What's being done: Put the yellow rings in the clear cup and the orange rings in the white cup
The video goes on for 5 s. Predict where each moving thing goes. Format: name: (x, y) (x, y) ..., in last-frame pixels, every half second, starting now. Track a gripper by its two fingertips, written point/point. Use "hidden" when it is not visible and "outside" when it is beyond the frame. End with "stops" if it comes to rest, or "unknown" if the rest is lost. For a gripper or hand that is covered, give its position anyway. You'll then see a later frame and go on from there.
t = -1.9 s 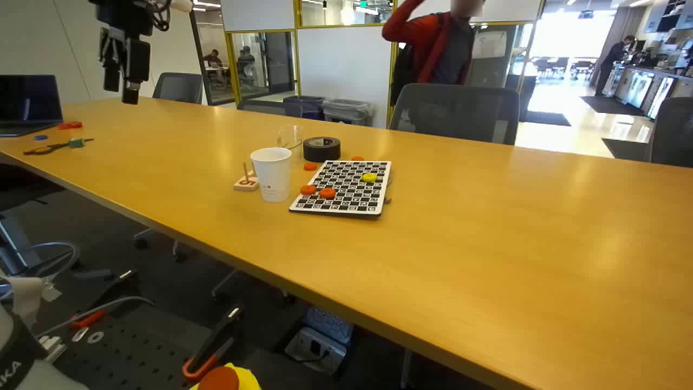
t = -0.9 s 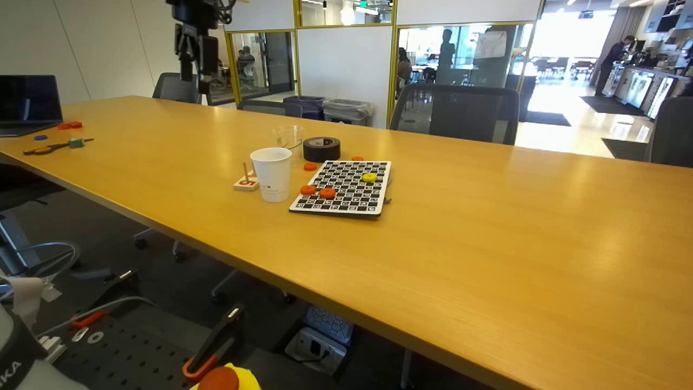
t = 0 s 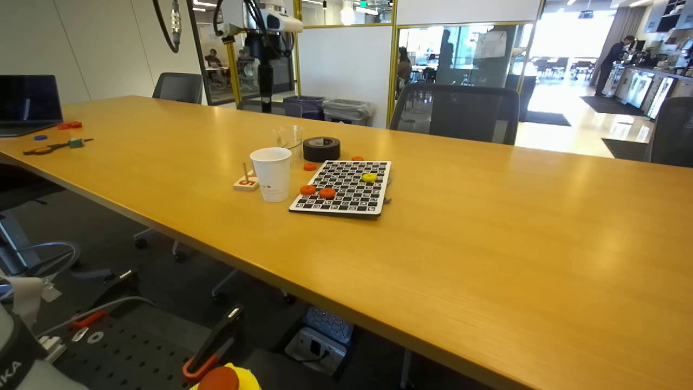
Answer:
gripper: (268, 112)/(268, 105) (264, 128)/(269, 121) (271, 143)/(277, 134) (272, 156)/(278, 146) (267, 162)/(273, 152) (262, 164)/(271, 154) (262, 164)/(272, 154) (263, 161)/(273, 152) (261, 157)/(271, 147) (253, 161)/(262, 151) (258, 167)/(266, 157)

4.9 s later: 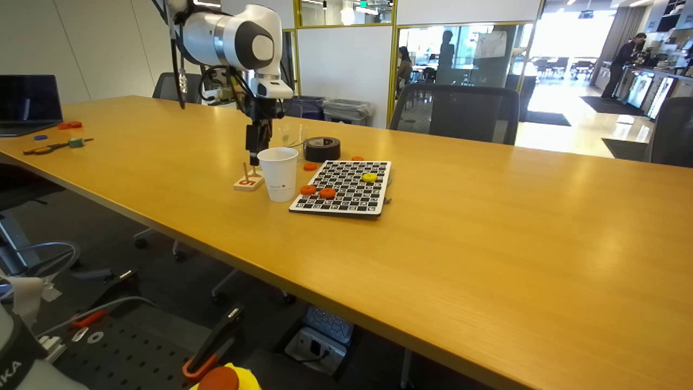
gripper: (256, 165)/(264, 155) (265, 169)/(273, 159) (272, 172)/(281, 160) (275, 174)/(285, 162) (275, 180)/(285, 169) (275, 182)/(285, 170) (279, 180)/(283, 174) (278, 180)/(282, 175) (289, 155)/(293, 150) (295, 127)/(298, 122) (296, 118)/(297, 113)

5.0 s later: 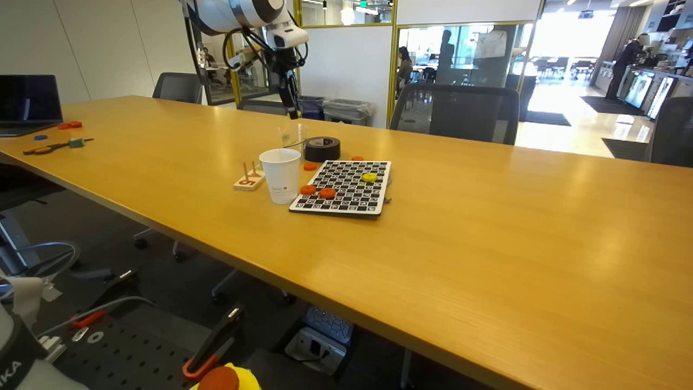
yellow ring: (297, 115) (296, 123) (296, 141) (297, 159) (297, 159) (297, 159) hidden hidden hidden hidden hidden
gripper: (296, 118)/(297, 113) (296, 126)/(297, 121) (295, 128)/(295, 121) (309, 115)/(311, 104) (325, 136)/(336, 126) (305, 155)/(317, 147) (298, 163)/(311, 154) (299, 167)/(311, 158) (302, 170)/(313, 159) (303, 171)/(314, 160) (305, 173)/(311, 166)

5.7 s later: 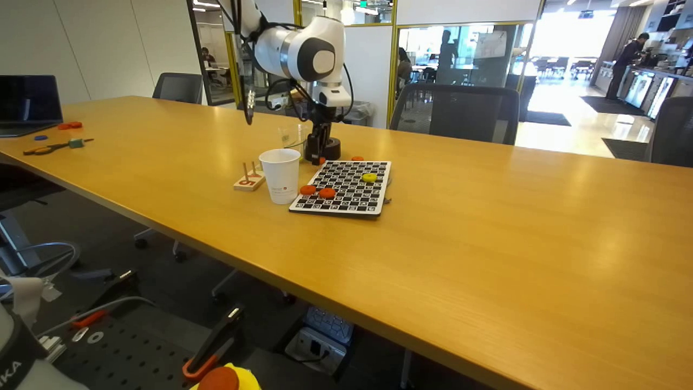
orange ring: (318, 160) (319, 133) (292, 124) (278, 141) (278, 152) hidden hidden hidden hidden hidden hidden
gripper: (316, 165)/(320, 160) (324, 133)/(323, 127) (292, 128)/(288, 121) (278, 150)/(272, 143) (282, 160)/(277, 153) (289, 155)/(278, 140) (307, 161)/(301, 142) (319, 193)/(319, 172) (319, 208)/(320, 188) (323, 204)/(323, 185) (326, 198)/(325, 180)

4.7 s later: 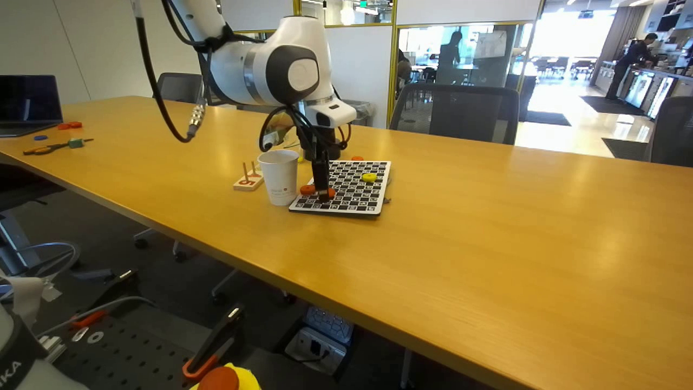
orange ring: (327, 193) (327, 193) (327, 193) (334, 179) (342, 163) (324, 142) (296, 139) (280, 146) (277, 151) hidden hidden
gripper: (324, 201)/(324, 183) (327, 197)/(326, 178) (327, 198)/(326, 185) (332, 194)/(332, 186) (344, 170)/(344, 163) (328, 144)/(328, 138) (293, 142)/(293, 135) (281, 154)/(281, 147) (279, 157)/(279, 148) (304, 139)/(300, 126) (344, 149)/(331, 137)

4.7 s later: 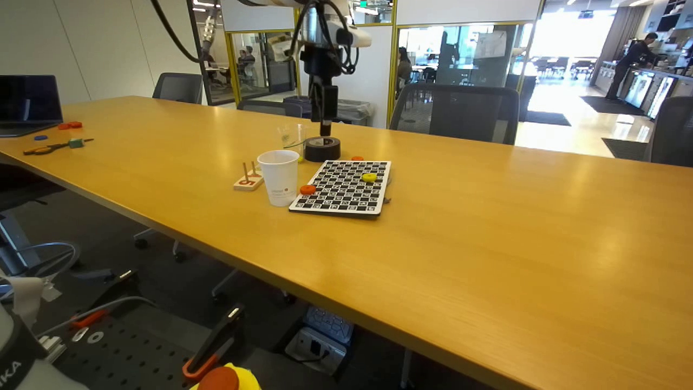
yellow ring: (369, 177) (369, 177) (369, 177) (369, 177) (369, 177) (369, 177) (368, 176) (367, 156) (337, 127) (305, 123) (295, 121)
gripper: (326, 136)/(317, 124) (354, 161)/(341, 149) (369, 172)/(357, 160) (372, 178)/(364, 166) (374, 182)/(367, 170) (374, 185)/(369, 175) (374, 182)/(371, 176) (373, 163)/(370, 157) (342, 131)/(338, 126) (309, 126)/(304, 121) (299, 125)/(293, 121)

